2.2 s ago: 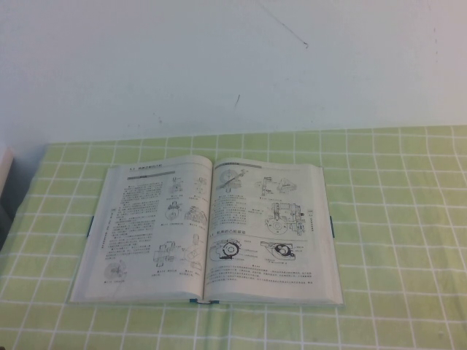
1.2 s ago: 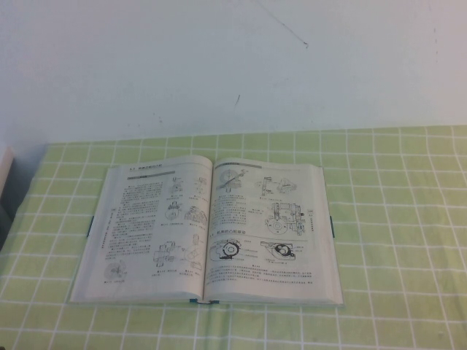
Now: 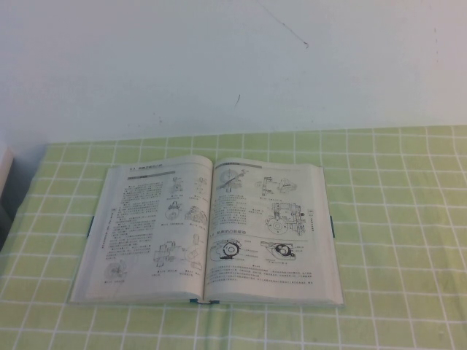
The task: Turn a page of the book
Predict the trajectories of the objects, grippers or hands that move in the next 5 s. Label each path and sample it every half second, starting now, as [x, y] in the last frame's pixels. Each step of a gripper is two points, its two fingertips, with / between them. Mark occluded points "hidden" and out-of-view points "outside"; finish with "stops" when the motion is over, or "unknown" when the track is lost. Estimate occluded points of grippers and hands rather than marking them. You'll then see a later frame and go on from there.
robot's left gripper: outside outside outside [125, 234]/[125, 234] [156, 234]/[157, 234] [151, 244]/[151, 244] [150, 243]/[150, 243] [146, 253]/[146, 253] [150, 255]/[150, 255] stops
robot's right gripper: outside outside outside [449, 261]/[449, 261] [373, 222]/[373, 222] [325, 219]/[340, 215] [304, 239]/[320, 238] [301, 236]/[316, 236] [290, 231]/[303, 231] [307, 237]/[322, 235] [300, 245]/[314, 246]

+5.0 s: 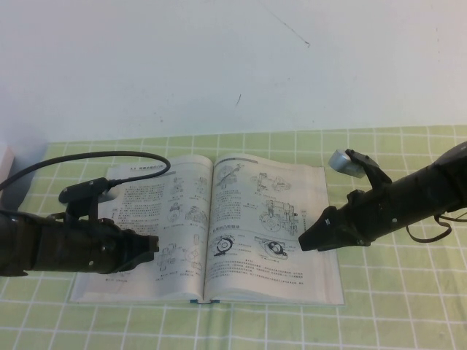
printed book page: [260, 225] [262, 227] [263, 227] [263, 227] [261, 226] [250, 218] [238, 209] [235, 204] [231, 198] [252, 200] [257, 198]
robot's left gripper: [151, 254]/[151, 254] [152, 254]/[152, 254] [152, 254]/[152, 254] [153, 254]/[153, 254] [153, 254]/[153, 254] [153, 254]/[153, 254] [153, 254]/[153, 254] [154, 254]/[155, 254] [156, 254]/[156, 254] [180, 248]/[180, 248] [204, 235]/[204, 235]
robot's right gripper: [300, 245]/[314, 246] [290, 228]/[303, 232] [309, 235]/[325, 238] [297, 234]/[312, 238] [303, 238]/[320, 241] [276, 234]/[289, 240] [251, 213]/[260, 218] [246, 208]/[253, 213] [249, 196]/[255, 203] [247, 180]/[252, 189] [246, 167]/[251, 177]

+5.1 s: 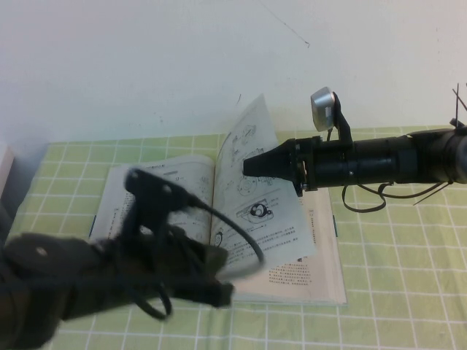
printed book page: [257, 197] [248, 195] [247, 194] [242, 192] [245, 199] [250, 213] [246, 211] [224, 193] [185, 211] [159, 223] [155, 227]
robot's left gripper: [224, 257]/[224, 257] [277, 325]/[277, 325] [264, 302]/[264, 302] [248, 272]/[248, 273] [231, 263]/[231, 263] [229, 263]/[229, 263] [225, 258]/[225, 258] [194, 255]/[194, 255] [170, 262]/[170, 262] [188, 266]/[188, 266] [293, 288]/[293, 288]
robot's right gripper: [246, 167]/[251, 177] [235, 176]/[240, 186] [233, 176]/[239, 187] [232, 177]/[237, 188] [245, 183]/[252, 187] [291, 245]/[291, 245] [303, 258]/[303, 258] [300, 261]/[300, 261] [300, 261]/[300, 261] [300, 259]/[300, 258] [352, 160]/[352, 160]

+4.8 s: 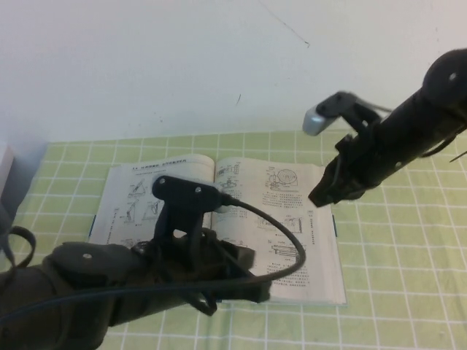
robot's left gripper: [249, 257]/[249, 257] [238, 313]/[238, 313] [140, 249]/[140, 249] [115, 302]/[115, 303] [117, 301]/[117, 301] [118, 301]/[118, 301] [58, 293]/[58, 293] outside outside stops
robot's right gripper: [314, 199]/[314, 199] [465, 135]/[465, 135] outside outside outside stops

